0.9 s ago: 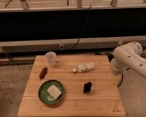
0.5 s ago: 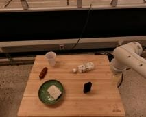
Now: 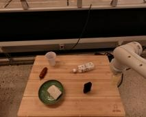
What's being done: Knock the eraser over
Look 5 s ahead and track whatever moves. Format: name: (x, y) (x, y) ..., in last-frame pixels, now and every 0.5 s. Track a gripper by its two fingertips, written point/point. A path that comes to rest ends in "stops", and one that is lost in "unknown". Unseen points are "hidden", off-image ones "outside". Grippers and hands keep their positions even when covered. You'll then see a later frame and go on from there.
black eraser: (88, 88) (88, 88) (88, 88) (88, 88) (88, 88) (88, 88) (88, 88) (87, 87) (85, 87) (81, 86) (78, 85)
robot's right gripper: (111, 83)/(107, 67) (111, 83)/(107, 67) (111, 87)/(106, 70) (110, 90)/(105, 73) (108, 91)/(103, 76) (104, 87)/(102, 82) (97, 85)/(96, 84) (91, 85)/(91, 84) (88, 84)/(88, 83) (87, 84)/(87, 83) (85, 85)/(85, 84)

